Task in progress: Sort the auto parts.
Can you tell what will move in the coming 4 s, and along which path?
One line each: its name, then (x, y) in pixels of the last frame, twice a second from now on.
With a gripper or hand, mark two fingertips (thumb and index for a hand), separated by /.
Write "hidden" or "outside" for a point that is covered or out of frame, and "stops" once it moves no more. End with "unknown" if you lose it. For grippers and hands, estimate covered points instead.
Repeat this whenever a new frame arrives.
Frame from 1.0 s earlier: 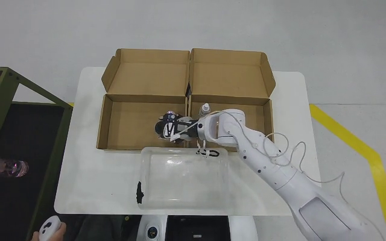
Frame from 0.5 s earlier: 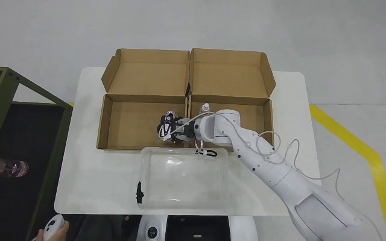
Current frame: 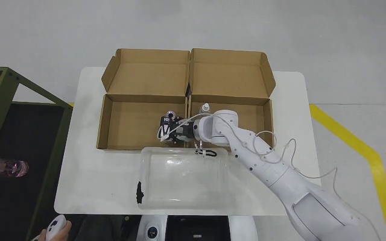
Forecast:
human hand: (44, 230)/(69, 221) (41, 232)/(67, 222) (33, 237)/(59, 228) (31, 240)/(53, 237) outside outside outside outside outside
robot's right gripper: (164, 139)/(166, 123) (164, 141)/(165, 123) (158, 138)/(161, 118) (160, 141)/(164, 115) (175, 146)/(182, 113) (202, 145)/(218, 110) (225, 152)/(251, 117) (244, 154)/(275, 124) (257, 152)/(292, 126)

